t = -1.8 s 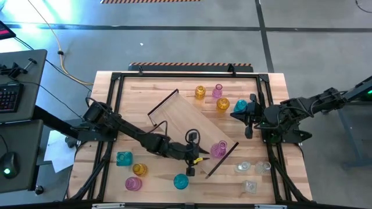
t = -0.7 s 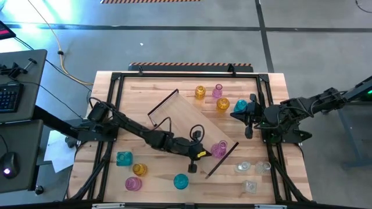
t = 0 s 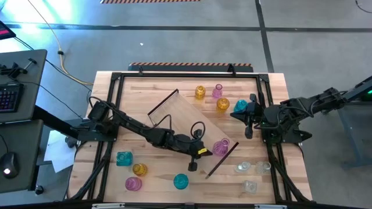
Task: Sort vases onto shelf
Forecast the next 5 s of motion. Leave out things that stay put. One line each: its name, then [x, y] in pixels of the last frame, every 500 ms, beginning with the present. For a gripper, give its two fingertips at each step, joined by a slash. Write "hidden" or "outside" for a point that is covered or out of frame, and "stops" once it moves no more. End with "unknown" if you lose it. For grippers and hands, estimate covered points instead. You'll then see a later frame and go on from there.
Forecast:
robot's left gripper: [212, 155]/[212, 155] [214, 152]/[214, 152] [215, 155]/[215, 155] [216, 153]/[216, 153] [218, 151]/[218, 151] [218, 149]/[218, 149] [210, 147]/[210, 147] [180, 118]/[180, 118] [155, 106]/[155, 106] [147, 106]/[147, 106] [150, 112]/[150, 112]
robot's right gripper: [230, 115]/[230, 115] [230, 115]/[230, 115] [230, 115]/[230, 115] [230, 114]/[230, 114] [230, 114]/[230, 114] [229, 114]/[229, 114] [230, 113]/[230, 113] [234, 102]/[234, 102] [240, 77]/[240, 77] [227, 70]/[227, 70] [220, 76]/[220, 76]

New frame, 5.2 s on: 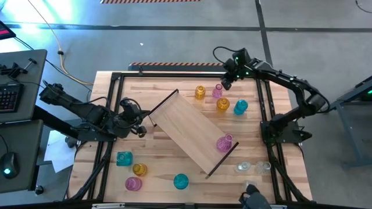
small pink vase: [217, 91] [217, 91] [217, 91] [217, 91] [217, 91] [217, 91] [218, 89] [216, 88] [207, 93] [208, 116] [202, 131]
robot's left gripper: [150, 112]/[150, 112] [150, 111]/[150, 111] [150, 111]/[150, 111] [150, 111]/[150, 111] [150, 111]/[150, 111] [150, 111]/[150, 111] [150, 111]/[150, 111] [150, 111]/[150, 111] [150, 111]/[150, 111] [154, 114]/[154, 114] [165, 119]/[165, 119]
robot's right gripper: [220, 78]/[221, 77] [220, 82]/[224, 78] [220, 84]/[224, 79] [218, 87]/[222, 83] [218, 87]/[221, 84] [219, 87]/[219, 86] [219, 82]/[219, 82] [218, 84]/[218, 84] [209, 90]/[209, 90] [214, 113]/[214, 113] [203, 125]/[203, 125]

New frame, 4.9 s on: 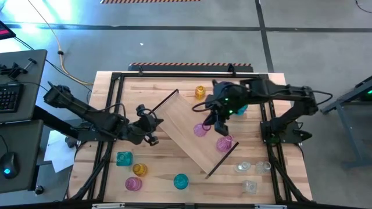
small pink vase: [202, 129] [202, 138] [201, 137] [201, 136] [201, 136] [201, 136] [201, 135] [202, 137] [204, 141] [206, 144] [207, 147]
robot's left gripper: [164, 120]/[164, 120] [173, 123]/[173, 123] [186, 131]/[186, 131] [190, 129]/[190, 129] [190, 129]/[190, 129] [190, 128]/[190, 128] [195, 126]/[195, 126] [197, 125]/[197, 125] [200, 132]/[200, 132] [201, 137]/[201, 137] [204, 143]/[204, 143]
robot's right gripper: [204, 124]/[204, 124] [203, 132]/[203, 132] [202, 132]/[202, 132] [202, 132]/[202, 132] [201, 133]/[200, 131] [197, 127]/[196, 122] [196, 99]/[196, 98] [198, 96]/[198, 96] [198, 99]/[198, 99] stops

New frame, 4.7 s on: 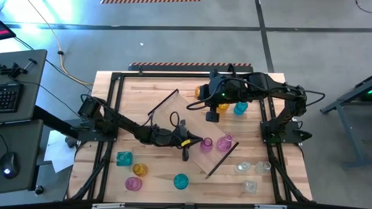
small pink vase: [206, 145] [208, 148] [210, 150] [211, 150] [211, 150] [212, 150] [212, 150] [212, 150] [213, 152] stops
robot's left gripper: [203, 140]/[203, 140] [205, 144]/[205, 144] [206, 148]/[206, 148] [206, 148]/[206, 148] [205, 147]/[205, 147] [206, 149]/[206, 149] [204, 140]/[204, 140] [208, 137]/[208, 137] [211, 146]/[211, 146] [212, 148]/[212, 148] [204, 137]/[204, 137]

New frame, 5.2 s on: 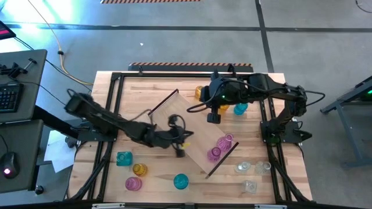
robot's left gripper: [192, 133]/[192, 133] [151, 161]/[151, 161] [139, 180]/[139, 180] [131, 181]/[131, 181] [129, 181]/[129, 181] [130, 182]/[130, 183] [130, 181]/[130, 186] [130, 182]/[130, 186] [134, 183]/[134, 188] [130, 182]/[130, 187] [133, 182]/[133, 187]
robot's right gripper: [200, 100]/[200, 100] [201, 99]/[201, 99] [204, 87]/[204, 87] [203, 89]/[203, 89] stops

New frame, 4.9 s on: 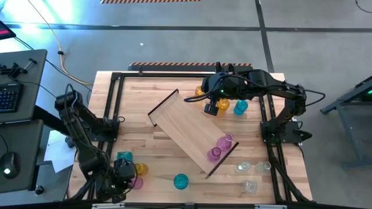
tall pink vase: [135, 183] [136, 184] [137, 184] [140, 184] [147, 183] [156, 181] [171, 167] [182, 153] [181, 146] [179, 141] [178, 137]
robot's left gripper: [132, 182]/[132, 187] [134, 182]/[134, 186] [134, 184]/[134, 184] [134, 188]/[134, 188] [142, 185]/[142, 185] [151, 183]/[151, 184] [164, 170]/[164, 170] [173, 156]/[173, 156] [174, 147]/[174, 147] [173, 132]/[173, 132] [176, 132]/[176, 133]
robot's right gripper: [202, 91]/[202, 91] [202, 91]/[202, 91] [202, 92]/[202, 92] [202, 92]/[202, 92] [202, 93]/[202, 93] [202, 93]/[202, 93] [205, 94]/[205, 94] [209, 95]/[209, 95] stops

